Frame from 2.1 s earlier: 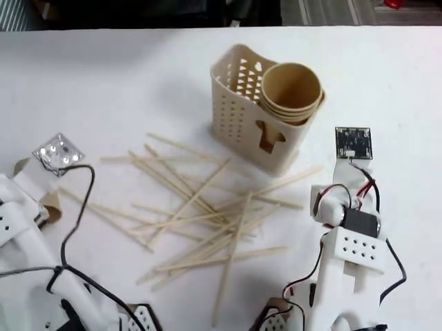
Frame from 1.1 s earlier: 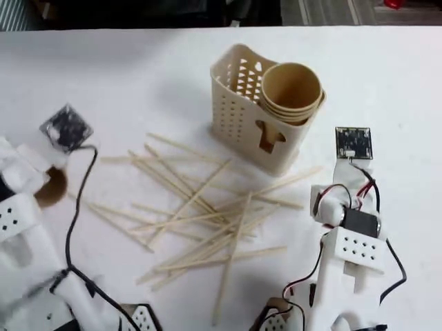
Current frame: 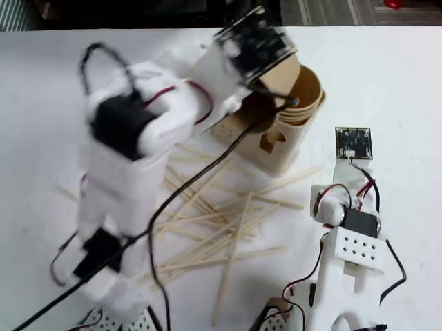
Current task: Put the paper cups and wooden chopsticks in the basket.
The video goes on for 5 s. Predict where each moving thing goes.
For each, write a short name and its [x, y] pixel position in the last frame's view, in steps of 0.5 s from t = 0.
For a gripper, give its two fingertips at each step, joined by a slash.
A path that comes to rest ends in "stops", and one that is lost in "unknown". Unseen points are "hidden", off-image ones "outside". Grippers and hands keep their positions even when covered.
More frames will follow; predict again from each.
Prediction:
brown paper cup: [269, 88] [278, 92] [284, 91] [290, 90] stops
wooden chopstick: [193, 221] [193, 221] [193, 221] [193, 221] [193, 221] [193, 221] [193, 221] [193, 218] [191, 208] [188, 199] [188, 153]
wooden chopstick: [197, 219] [197, 219] [197, 219] [197, 219] [197, 219] [197, 219] [197, 219] [197, 218] [194, 211] [190, 200] [188, 156]
wooden chopstick: [189, 203] [189, 203] [189, 203] [189, 203] [189, 203] [189, 203] [189, 203] [188, 203] [184, 204] [181, 208] [181, 210]
wooden chopstick: [104, 219] [104, 219] [104, 219] [104, 219] [104, 219] [104, 219] [104, 219] [104, 219] [102, 223] [95, 233] [94, 234]
wooden chopstick: [148, 223] [148, 223] [148, 223] [148, 223] [148, 223] [148, 223] [148, 223] [148, 223] [149, 226] [151, 236] [151, 239]
wooden chopstick: [267, 188] [267, 188] [267, 188] [267, 188] [267, 188] [267, 188] [267, 188] [267, 188] [267, 185] [269, 180] [269, 181]
left gripper: [243, 84]/[256, 98] [256, 84]/[267, 96] [264, 77]/[278, 89] [273, 66]/[289, 76] [240, 76]/[262, 109] [191, 133]/[212, 179] [176, 170]/[191, 212] [185, 189]/[196, 227] [189, 196]/[194, 211] [190, 194]/[195, 205] [186, 152]/[192, 162]

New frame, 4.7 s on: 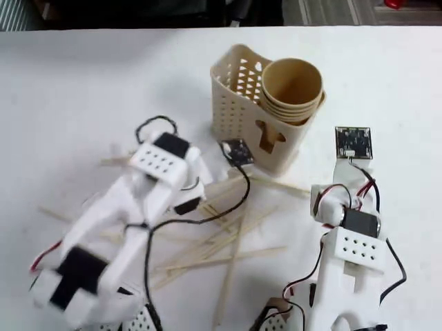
wooden chopstick: [188, 196] [188, 125] [196, 59] [230, 42] [251, 61] [250, 87] [240, 103] stops
wooden chopstick: [189, 197] [187, 128] [192, 74] [215, 124] [221, 156] stops
wooden chopstick: [159, 159] [159, 159] [159, 159] [159, 159] [159, 159] [159, 159] [159, 159] [159, 159] [159, 159] [158, 161] [154, 167]
left gripper: [189, 190]/[195, 203] [183, 126]/[190, 135] [190, 58]/[199, 63] [234, 18]/[245, 19] [248, 39]/[265, 42] [213, 76]/[237, 93] [166, 115]/[193, 150] [173, 165]/[191, 210] [178, 185]/[192, 227] [185, 183]/[195, 218] [183, 193]/[186, 206]

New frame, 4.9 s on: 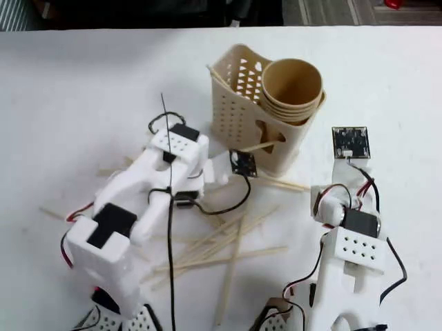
wooden chopstick: [180, 203] [179, 203] [178, 203] [182, 210] [183, 198] [189, 141] [201, 61] [229, 45] [260, 41] [276, 76] [276, 97]
wooden chopstick: [175, 191] [174, 192] [173, 194] [177, 207] [177, 199] [163, 197] [142, 205] [128, 229] stops
wooden chopstick: [151, 239] [151, 239] [151, 239] [147, 242] [144, 246] stops
left gripper: [182, 193]/[185, 205] [185, 195]/[188, 209] [187, 197]/[191, 212] [190, 207]/[192, 219] [186, 196]/[188, 208] [191, 137]/[197, 147] [203, 56]/[213, 62] [237, 19]/[250, 22] [264, 10]/[276, 13] [262, 26]/[280, 29] [170, 21]/[205, 28]
right gripper: [325, 197]/[343, 197] [325, 197]/[343, 197] [325, 197]/[343, 197] [325, 197]/[343, 197] [325, 197]/[343, 197] [325, 197]/[343, 197] [325, 197]/[343, 197] [325, 197]/[343, 197] [325, 197]/[343, 197] [325, 197]/[343, 197] [336, 193]/[354, 195]

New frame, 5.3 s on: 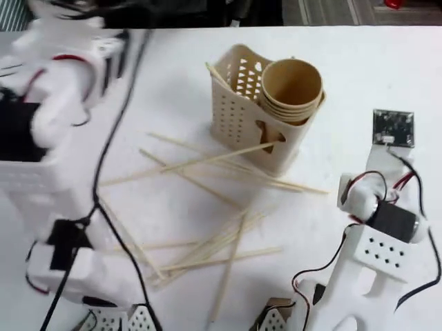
wooden chopstick: [221, 156] [221, 156] [221, 156] [221, 156] [220, 156] [214, 157] [198, 164] [203, 178] [210, 190] [213, 194] [214, 189]
wooden chopstick: [152, 170] [152, 170] [152, 170] [152, 170] [152, 170] [151, 169] [148, 166] [145, 161] stops
left gripper: [86, 24]/[127, 32] [46, 90]/[86, 95] [59, 128]/[95, 132] [72, 166]/[105, 168] [83, 197]/[113, 197] stops
right gripper: [351, 188]/[369, 192] [323, 181]/[343, 177] [282, 178]/[296, 166] [241, 175]/[250, 155] [207, 172]/[212, 146] [199, 172]/[204, 148] [177, 166]/[185, 148] [163, 158]/[175, 143] [178, 180]/[189, 159] [185, 195]/[196, 170] [184, 190]/[193, 173]

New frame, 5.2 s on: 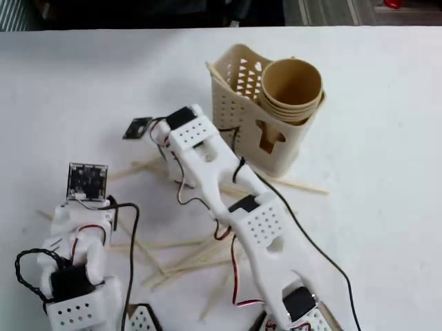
brown paper cup: [291, 90] [291, 90] [291, 90] [291, 90] hidden hidden hidden [291, 90] [291, 90] [297, 83] [299, 81]
wooden chopstick: [240, 103] [240, 103] [240, 103] hidden hidden [240, 103] [240, 103] hidden [240, 103] [244, 97] [245, 94]
wooden chopstick: [214, 186] [214, 194] [211, 177] [203, 175] [202, 178] stops
wooden chopstick: [189, 179] [182, 190] [164, 150] [173, 83] [207, 62] [242, 41] [236, 70] hidden [240, 99] [244, 93] [245, 91]
wooden chopstick: [236, 265] [266, 272] [274, 283] stops
right gripper: [184, 185]/[189, 174] [184, 197]/[188, 188] [182, 168]/[188, 159] [177, 95]/[186, 88] [201, 57]/[211, 52] [225, 19]/[236, 17] [225, 32]/[251, 29] [204, 81]/[232, 66] [193, 170]/[207, 143] [217, 174]/[224, 146] [217, 177]/[224, 150]

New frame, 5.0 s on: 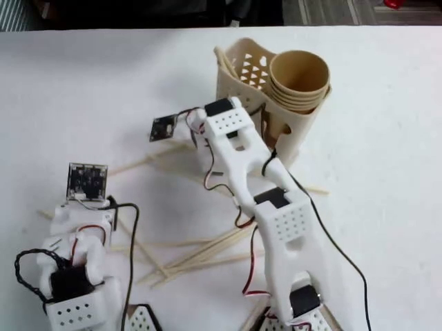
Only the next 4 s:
brown paper cup: [299, 81] [291, 90] [291, 90] hidden hidden hidden hidden hidden [291, 90]
wooden chopstick: [245, 94] [240, 103] [240, 103] hidden hidden [240, 103] stops
wooden chopstick: [200, 181] [196, 182] [193, 193] [195, 194] stops
wooden chopstick: [203, 156] [193, 177] [184, 165] [199, 116] [214, 67] [236, 35] [242, 44] [239, 73] [239, 85]
wooden chopstick: [145, 161] [146, 171] [151, 163] [152, 176] [154, 189] [155, 194] stops
wooden chopstick: [269, 181] [268, 188] [264, 194] hidden hidden hidden hidden hidden hidden
right gripper: [217, 177]/[224, 150] [207, 185]/[210, 174] [195, 178]/[199, 167] [197, 112]/[204, 104] [199, 46]/[209, 40] [220, 9]/[231, 6] [230, 14]/[244, 12] [235, 27]/[258, 24] [252, 69]/[281, 63]

